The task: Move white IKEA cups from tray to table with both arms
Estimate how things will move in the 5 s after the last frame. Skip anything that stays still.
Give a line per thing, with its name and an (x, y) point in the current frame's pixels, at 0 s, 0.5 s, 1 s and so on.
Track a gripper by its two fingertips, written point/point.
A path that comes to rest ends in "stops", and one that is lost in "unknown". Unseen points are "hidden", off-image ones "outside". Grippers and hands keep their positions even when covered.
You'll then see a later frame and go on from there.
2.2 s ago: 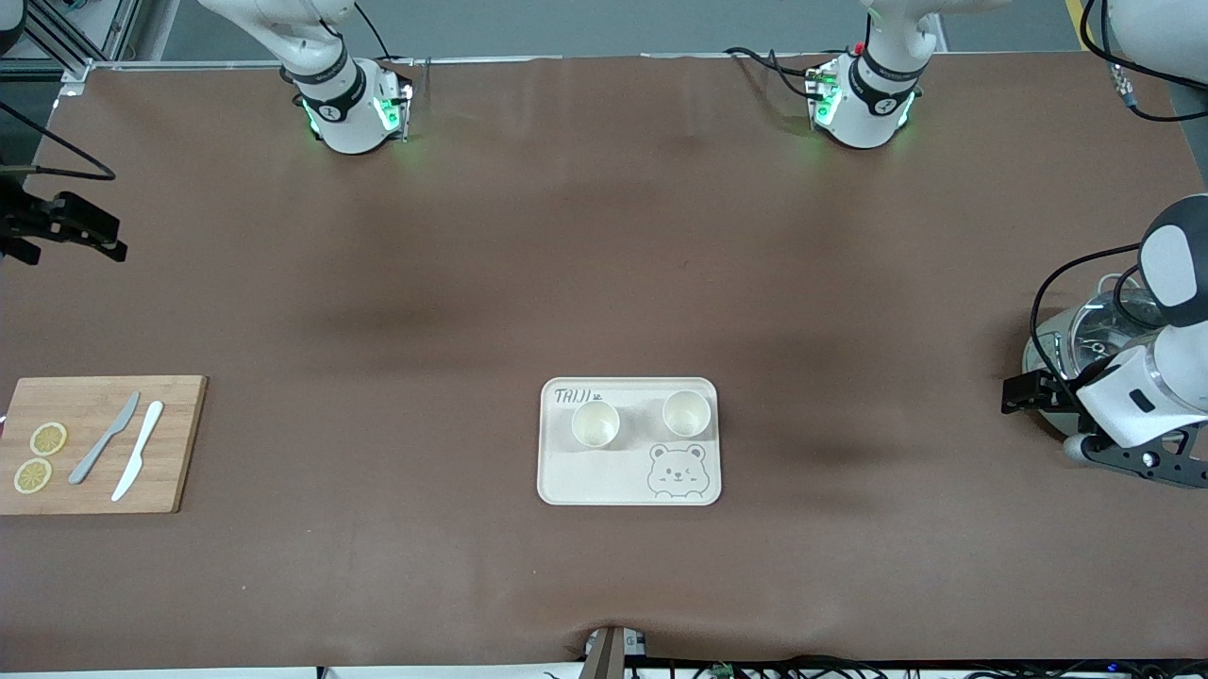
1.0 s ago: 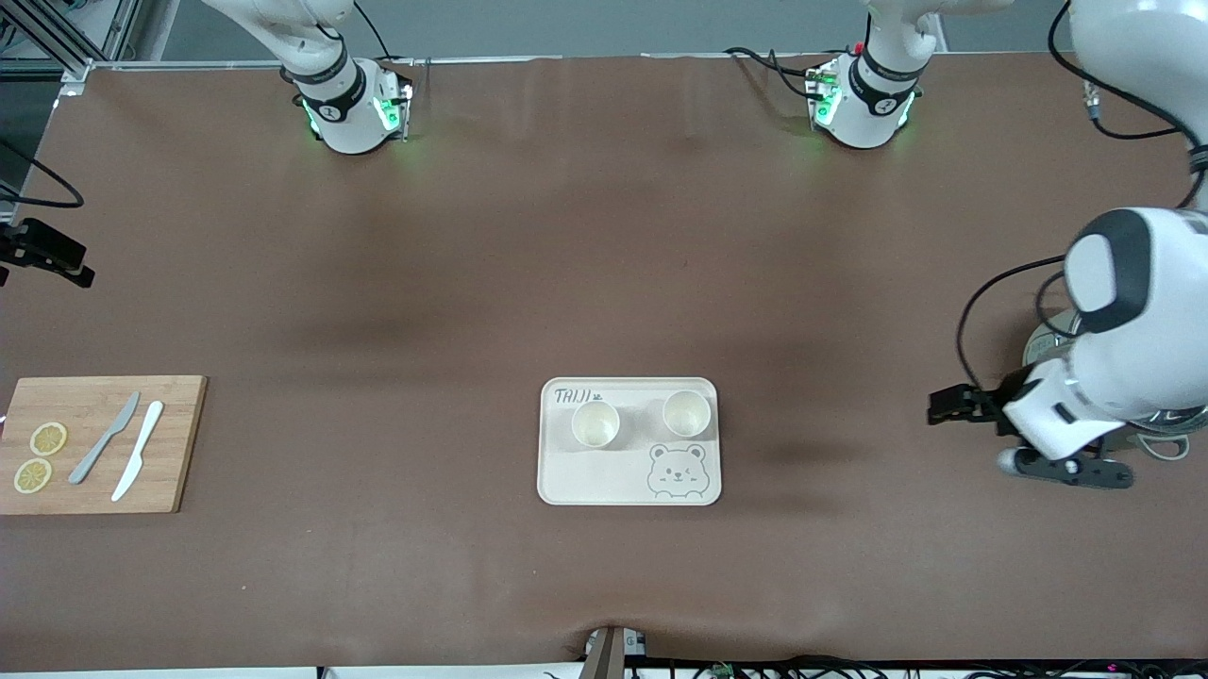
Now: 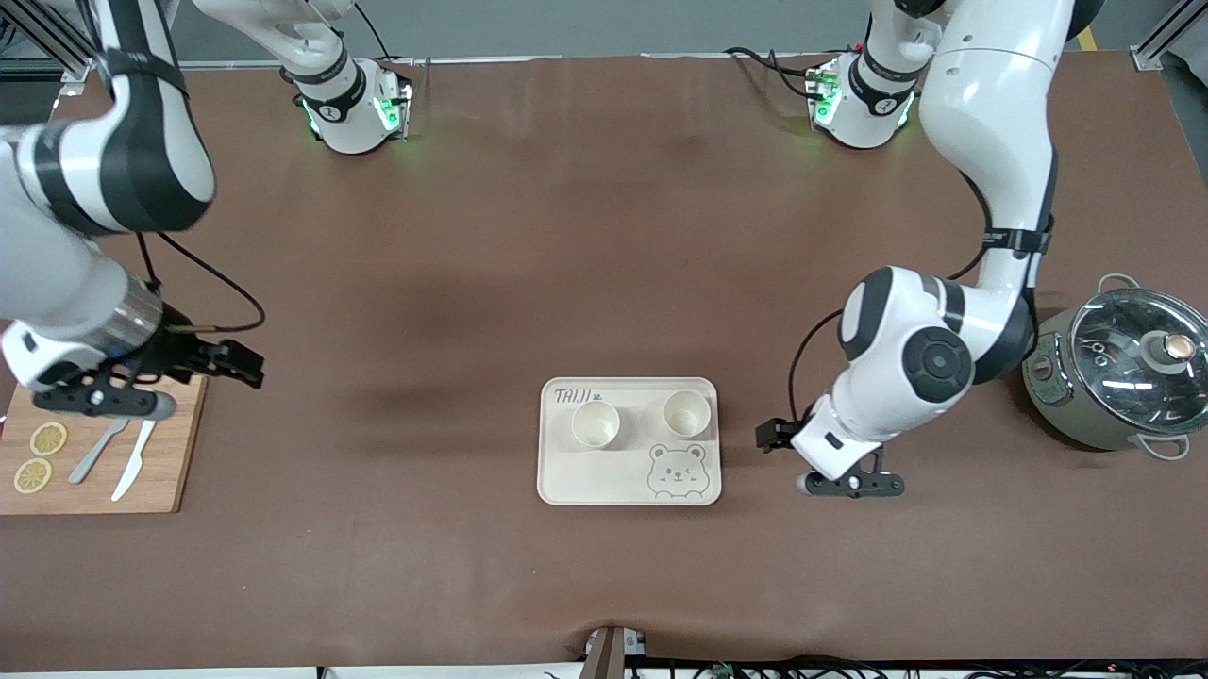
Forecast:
white cup: (685, 413) (685, 413) (685, 413) (685, 413) (685, 413) (685, 413) hidden (725, 431) (828, 395) (932, 359) (976, 350)
robot's left gripper: (765, 447)/(821, 448) (714, 434)/(769, 435) (695, 424)/(748, 423) (694, 418)/(746, 416) (690, 420)/(741, 418) (689, 419)/(738, 416) (712, 425)/(725, 423) (739, 438)/(741, 437) (843, 390)/(846, 390) (940, 367)/(943, 368) (984, 365)/(987, 365)
robot's right gripper: (193, 382)/(258, 386) (360, 377)/(421, 383) (446, 372)/(503, 381) (506, 370)/(562, 377) (537, 388)/(589, 395) (541, 399)/(593, 406) (537, 408)/(587, 416) (544, 409)/(594, 416) (549, 409)/(598, 415) (561, 404)/(609, 410) (564, 410)/(606, 415)

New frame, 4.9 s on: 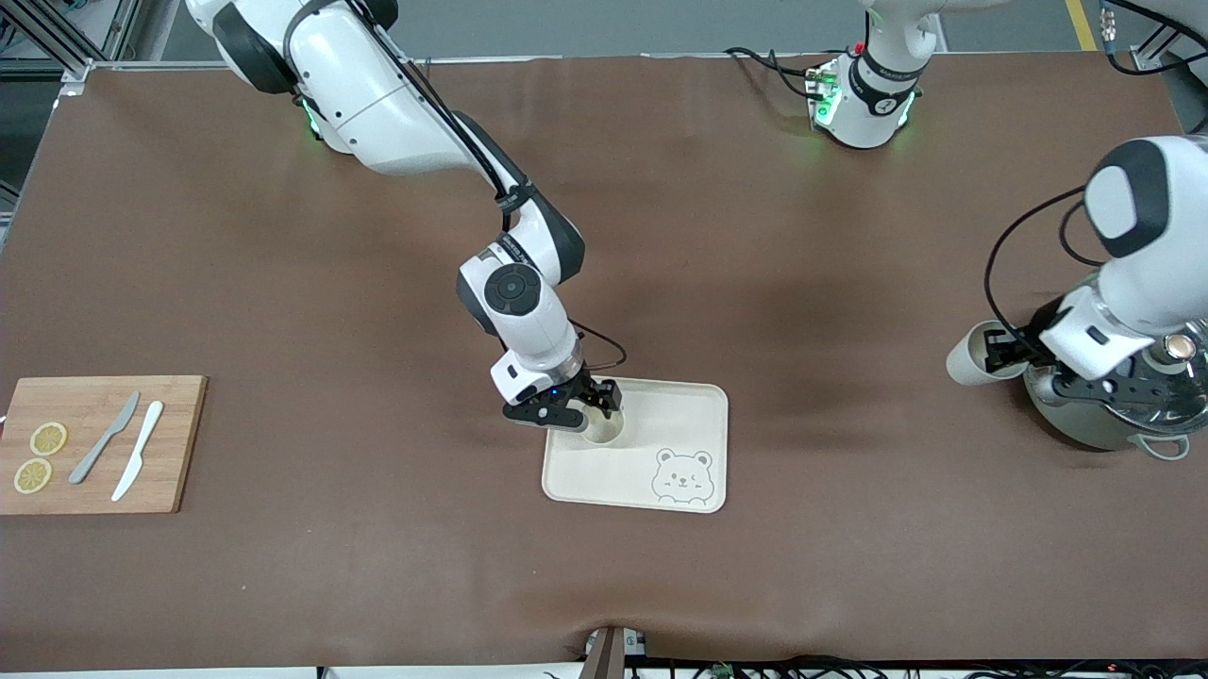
white cup: (600, 419) (600, 419) (604, 415) (598, 421) (581, 430) (573, 432) (560, 432) (547, 434) (541, 430) (466, 413) (323, 396)
white cup: (981, 355) (926, 317) (896, 314) (877, 330) (870, 338) stops
robot's left gripper: (989, 367)/(992, 367) (931, 328)/(934, 329) (900, 326)/(903, 326) (882, 345)/(885, 345) (875, 349)/(878, 349) (875, 349)/(878, 350) (873, 350)/(875, 350) (862, 351)/(889, 355) (857, 344)/(904, 350) (869, 328)/(917, 334) (901, 335)/(953, 343)
robot's right gripper: (562, 409)/(607, 414) (580, 416)/(593, 417) (587, 415)/(589, 415) (581, 420)/(582, 420) (559, 431)/(561, 431) (553, 432)/(554, 432) (543, 434)/(544, 434) (527, 436)/(529, 436) (534, 434)/(536, 434) (452, 418)/(454, 418) (279, 400)/(280, 400)

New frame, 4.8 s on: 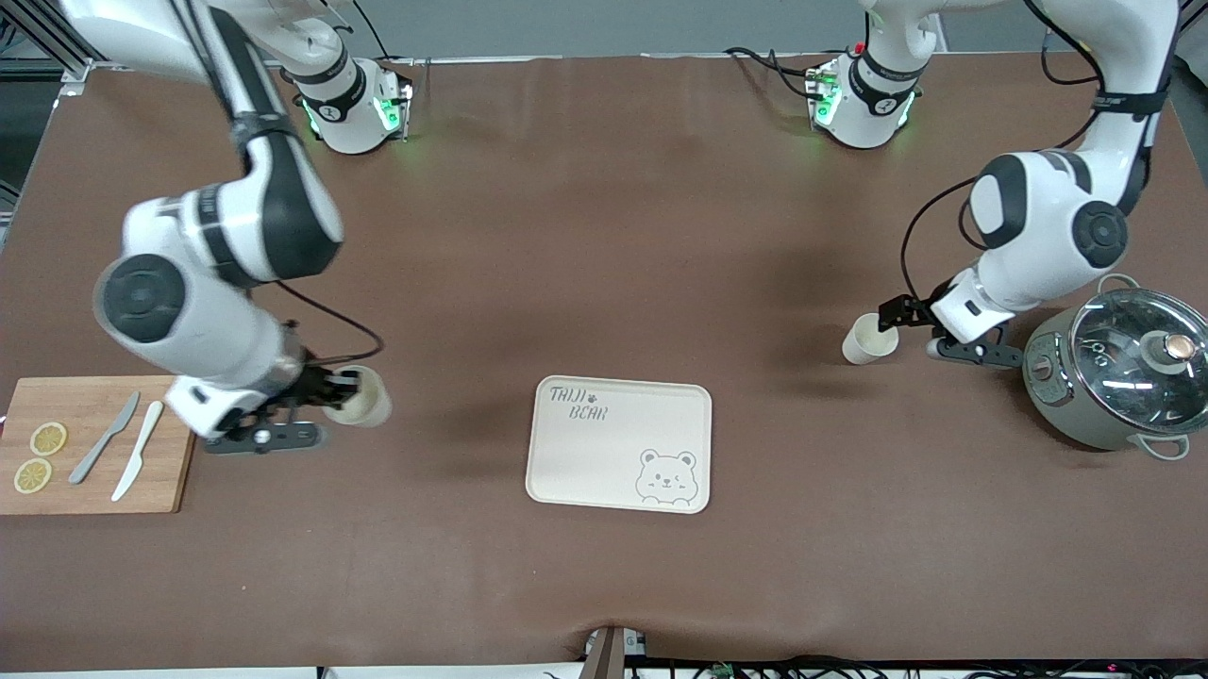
white cup: (360, 398) (267, 394) (293, 404) (303, 416) (309, 420) stops
robot's left gripper: (882, 328)/(931, 335) (924, 350)/(979, 357) (976, 325)/(1043, 331) (943, 301)/(1017, 308) (960, 288)/(1036, 294) (982, 291)/(1057, 297) (969, 293)/(1044, 299) (1004, 297)/(1086, 306) (1005, 300)/(1087, 310) (1003, 320)/(1083, 328) (999, 324)/(1077, 334)
robot's right gripper: (333, 405)/(335, 405) (245, 406)/(247, 406) (273, 415)/(275, 414) (285, 425)/(286, 424) (291, 431)/(292, 430) (292, 432)/(298, 431) (250, 436)/(295, 425) (77, 330)/(147, 315) (73, 276)/(145, 268) (85, 261)/(154, 253) (86, 263)/(161, 255)

